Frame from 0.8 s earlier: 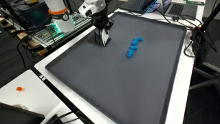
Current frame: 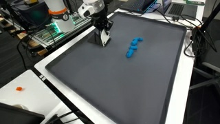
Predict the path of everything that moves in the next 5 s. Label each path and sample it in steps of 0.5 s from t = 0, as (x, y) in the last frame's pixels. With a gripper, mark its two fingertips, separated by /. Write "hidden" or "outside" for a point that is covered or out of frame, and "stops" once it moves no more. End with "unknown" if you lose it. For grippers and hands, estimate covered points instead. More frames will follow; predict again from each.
gripper: (107, 34)/(107, 34) (107, 34)/(107, 34) (107, 34)/(107, 34) (107, 34)/(107, 34) (106, 34)/(106, 34) (106, 34)/(107, 34) (106, 34)/(107, 34) (106, 35)/(107, 35) (107, 35)/(107, 35) (106, 35)/(108, 35) (102, 34)/(111, 34)

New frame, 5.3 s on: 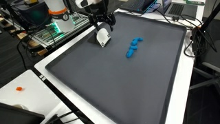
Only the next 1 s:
gripper: (99, 31)/(112, 31) (96, 20)/(111, 19) (103, 2)/outside

